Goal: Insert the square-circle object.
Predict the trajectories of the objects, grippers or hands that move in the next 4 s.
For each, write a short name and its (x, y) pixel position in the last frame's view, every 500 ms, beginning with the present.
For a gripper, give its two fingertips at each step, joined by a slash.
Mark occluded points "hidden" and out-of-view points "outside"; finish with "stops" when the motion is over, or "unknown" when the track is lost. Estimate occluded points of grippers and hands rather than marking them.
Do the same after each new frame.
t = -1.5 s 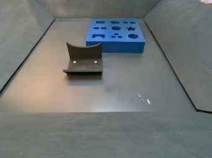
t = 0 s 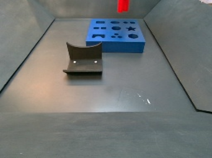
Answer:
red two-pronged peg: (124, 1) (131, 7) (131, 10) (134, 10) (134, 10) (132, 11) (132, 14) (131, 16) (130, 18)
robot gripper: outside (133, 3)/(133, 1) (133, 7)/(132, 5) (135, 8)/(135, 6) (135, 9)/(134, 6) (133, 9)/(132, 7) (133, 11)/(132, 9) (132, 14)/(131, 11) (131, 16)/(130, 14)

